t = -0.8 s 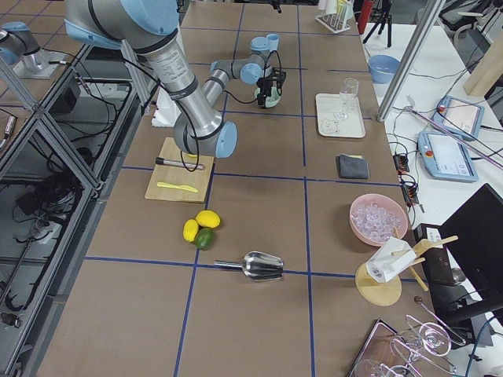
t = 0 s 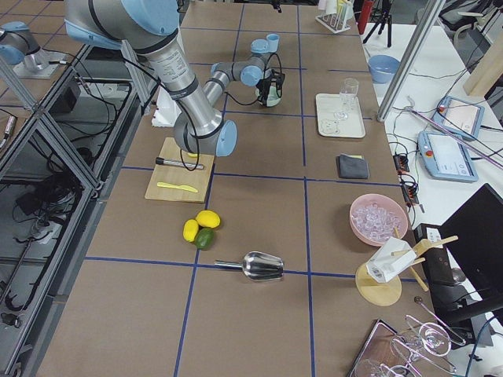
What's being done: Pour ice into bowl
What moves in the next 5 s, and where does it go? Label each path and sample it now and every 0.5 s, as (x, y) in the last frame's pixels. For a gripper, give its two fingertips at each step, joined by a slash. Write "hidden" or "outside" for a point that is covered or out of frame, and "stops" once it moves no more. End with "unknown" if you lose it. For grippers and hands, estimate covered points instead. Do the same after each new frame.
pale green bowl: (269, 96) (271, 108) (271, 137) (269, 178) (267, 186) (264, 191) (263, 193) stops
robot's left gripper: (285, 1)/(280, 11) (285, 1)/(280, 11) (285, 2)/(279, 11) (285, 3)/(279, 12) (285, 3)/(279, 12) (284, 2)/(278, 11) (284, 2)/(278, 11) (284, 2)/(278, 11) (284, 2)/(278, 11) (285, 3)/(279, 10) outside
robot's right gripper: (265, 105)/(264, 105) (268, 108)/(268, 108) (271, 144)/(270, 145) (267, 188)/(267, 190) (266, 200)/(266, 201) (264, 202)/(264, 203) (262, 203)/(262, 204) (261, 203)/(261, 208) (261, 193)/(259, 213) (267, 201)/(266, 224) (269, 223)/(272, 249)

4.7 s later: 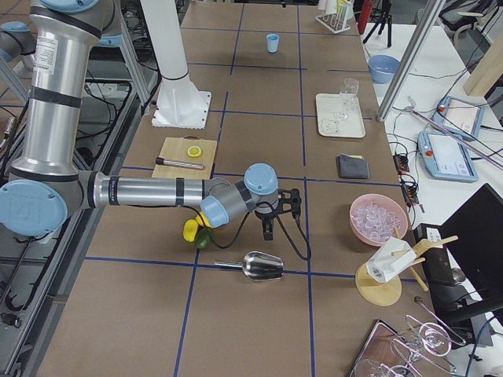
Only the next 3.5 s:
robot's left gripper: outside/(283, 7) outside outside outside outside outside stops
robot's right gripper: (269, 208)/(269, 232) (270, 225)/(274, 251) (270, 222)/(274, 249) (270, 222)/(273, 249) (270, 218)/(274, 244) (271, 214)/(276, 239) (272, 216)/(277, 241) (272, 218)/(277, 244)

